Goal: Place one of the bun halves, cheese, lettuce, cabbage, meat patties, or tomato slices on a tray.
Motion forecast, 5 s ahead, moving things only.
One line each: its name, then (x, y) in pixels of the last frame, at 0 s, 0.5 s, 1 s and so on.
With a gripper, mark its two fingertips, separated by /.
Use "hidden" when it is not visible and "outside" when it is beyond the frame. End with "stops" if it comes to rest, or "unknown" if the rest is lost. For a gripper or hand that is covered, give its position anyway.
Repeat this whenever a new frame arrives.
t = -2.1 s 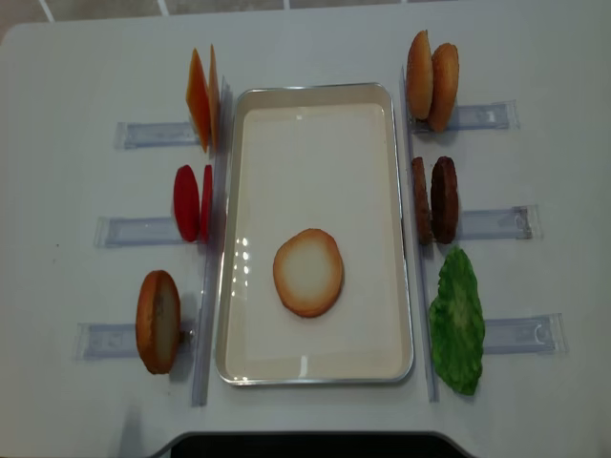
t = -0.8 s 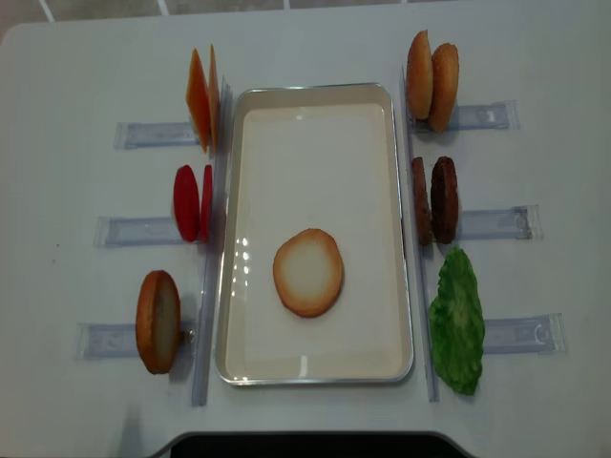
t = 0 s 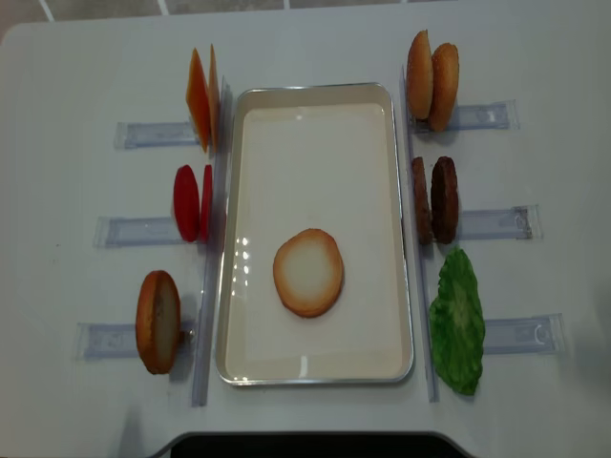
green lettuce leaf: (459, 311) (459, 311) (459, 311) (459, 311) (459, 311) (459, 311) (459, 308) (458, 304) (452, 295) (427, 275) (320, 278)
robot's right gripper: outside outside (541, 330)/(590, 324) (461, 314)/(511, 305) (456, 305)/(506, 297) (455, 303)/(503, 294) (466, 299)/(492, 294) (473, 300)/(476, 300) (465, 281)/(468, 280) (418, 260)/(421, 260) (289, 262)/(291, 262)

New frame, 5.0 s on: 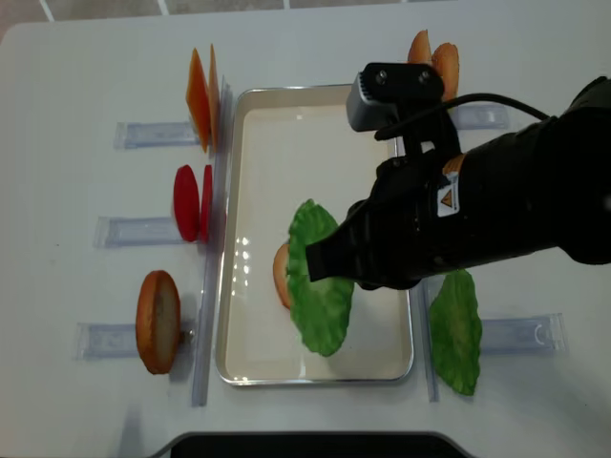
green lettuce leaf: (320, 278) (279, 278) (289, 273) (299, 267) (300, 265) (299, 263) (303, 259) (298, 268) (292, 277) (291, 271) (293, 268)
robot's right gripper: (289, 262)/(291, 262) (226, 263)/(228, 262) (264, 239)/(265, 239) (270, 247)/(271, 248) (281, 254)/(282, 254) (270, 247)/(271, 247) (274, 243)/(275, 243) (271, 250)/(272, 250) (256, 252)/(257, 252) (260, 262)/(261, 262) (265, 253)/(266, 253)

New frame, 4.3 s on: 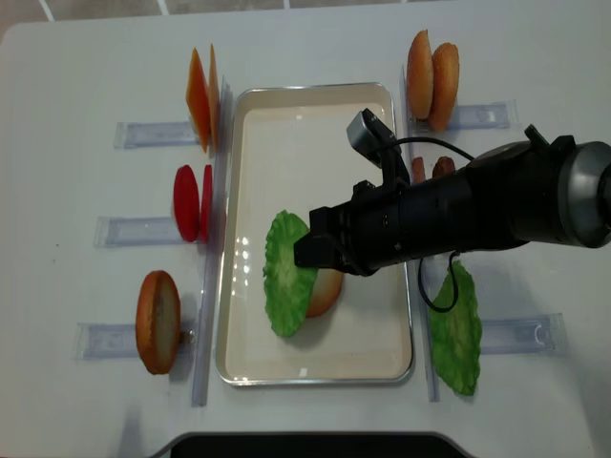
green lettuce leaf: (290, 273) (292, 269) (294, 266) (296, 263) (296, 265) (302, 268) (310, 274) stops
robot's right gripper: (258, 257)/(259, 257) (265, 253)/(266, 253) (268, 248)/(269, 248) (269, 247)/(270, 247) (263, 246)/(279, 247) (282, 241)/(302, 239) (297, 232)/(317, 229) (349, 214)/(371, 205) (561, 184)/(592, 173) outside outside

